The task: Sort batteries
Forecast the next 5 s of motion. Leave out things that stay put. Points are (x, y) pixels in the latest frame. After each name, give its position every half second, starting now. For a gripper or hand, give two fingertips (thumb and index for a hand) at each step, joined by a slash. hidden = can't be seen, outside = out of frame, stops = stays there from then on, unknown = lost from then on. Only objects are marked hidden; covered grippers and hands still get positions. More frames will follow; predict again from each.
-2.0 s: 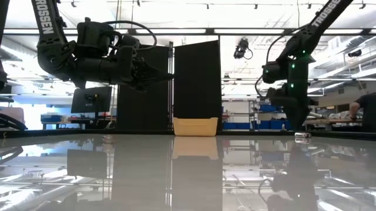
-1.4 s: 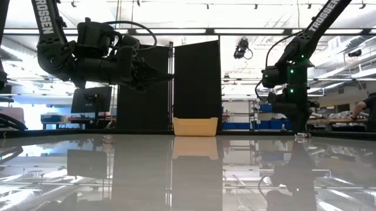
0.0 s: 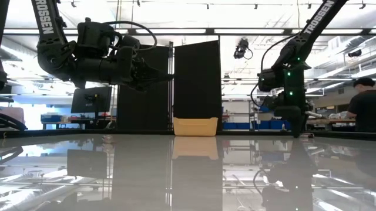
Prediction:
silver battery: (305, 135) (283, 119) (246, 90) (217, 46) (213, 28) (214, 27) (214, 25) (214, 26) (198, 9) (139, 27) (45, 21)
robot's left gripper: (174, 80)/(174, 80) (174, 80)/(174, 80) (182, 68)/(182, 68) (200, 56)/(200, 55) (208, 36)/(208, 27) (220, 34)/(220, 24) (220, 25)/(219, 20) (219, 25)/(219, 22) (204, 21)/(203, 18) (143, 46)/(140, 42) (31, 41)/(26, 34)
robot's right gripper: (296, 138)/(299, 137) (294, 135)/(295, 134) (238, 85)/(239, 86) (214, 37)/(214, 39) (211, 18)/(211, 20) (211, 13)/(211, 16) (211, 12)/(211, 15) (211, 14)/(213, 20) (222, 18)/(223, 22) (208, 50)/(208, 50) (198, 74)/(198, 74)

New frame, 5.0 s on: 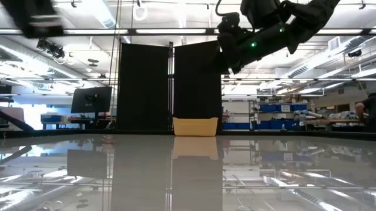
black and copper battery: (107, 138) (107, 138) (107, 138) (107, 138) (107, 138) (107, 138) (107, 138) (108, 138) (120, 138) (138, 138) (152, 138)
robot's left gripper: (41, 42)/(36, 35) outside outside outside outside outside (22, 90)/(21, 90) (101, 138)/(101, 138) (129, 130)/(129, 130) (143, 113)/(139, 114) (155, 137)/(148, 139)

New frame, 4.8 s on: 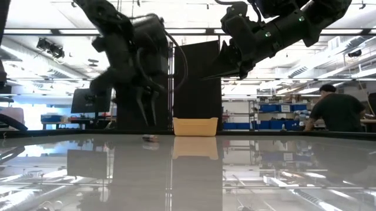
black and copper battery: (150, 138) (156, 138) (163, 127) (183, 110) (197, 107) hidden hidden hidden hidden hidden hidden
human hand: outside outside outside outside outside outside (12, 86)/(67, 100) (22, 83)/(74, 98) (59, 3)/(91, 30) (55, 34)/(80, 53) (21, 50)/(58, 69)
robot's left gripper: (155, 127)/(147, 128) (154, 142)/(150, 144) (158, 131)/(156, 131) (181, 92)/(181, 92) (192, 110)/(193, 110) (191, 124)/(191, 125) (189, 128)/(189, 128) (188, 130)/(188, 131) (191, 119)/(192, 119) (185, 115)/(185, 115) (181, 120)/(181, 120)
robot's right gripper: (201, 76)/(202, 76) (204, 81)/(205, 82) (207, 81)/(207, 81) (217, 91)/(217, 91) (224, 107)/(224, 107) (223, 112)/(223, 112) (222, 112)/(222, 112) (222, 111)/(222, 111) (222, 111)/(222, 111) (221, 111)/(221, 111) (219, 108)/(219, 108)

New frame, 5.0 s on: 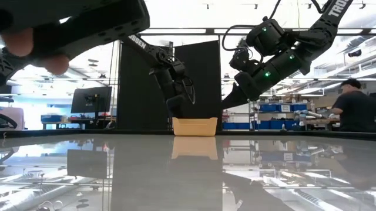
human hand: (21, 50)/(58, 69) (3, 50)/(20, 63) (2, 32)/(21, 48) outside outside outside outside outside outside outside outside
robot's left gripper: (181, 120)/(181, 120) (177, 124)/(177, 124) (177, 122)/(177, 122) (181, 100)/(181, 100) (177, 79)/(177, 79) (156, 79)/(156, 79) (130, 78)/(130, 78) (129, 78)/(129, 78) (126, 73)/(126, 73) (114, 67)/(114, 67) (106, 62)/(105, 62)
robot's right gripper: (219, 108)/(219, 108) (219, 108)/(219, 108) (219, 108)/(219, 108) (217, 105)/(217, 105) (213, 93)/(213, 93) (215, 92)/(215, 92) (231, 85)/(231, 85) (246, 79)/(246, 79) (251, 80)/(251, 80) (259, 77)/(259, 77) (274, 73)/(274, 73)

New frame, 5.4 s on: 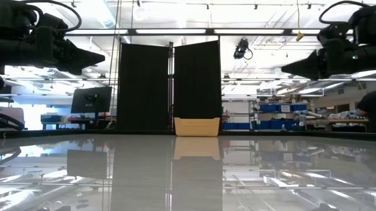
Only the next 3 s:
robot's left gripper: (106, 62)/(106, 62) (106, 71)/(106, 71) (106, 71)/(106, 71) (107, 62)/(107, 62) (107, 59)/(107, 59) stops
robot's right gripper: (281, 69)/(281, 69) (290, 78)/(290, 78) (291, 86)/(291, 87) stops

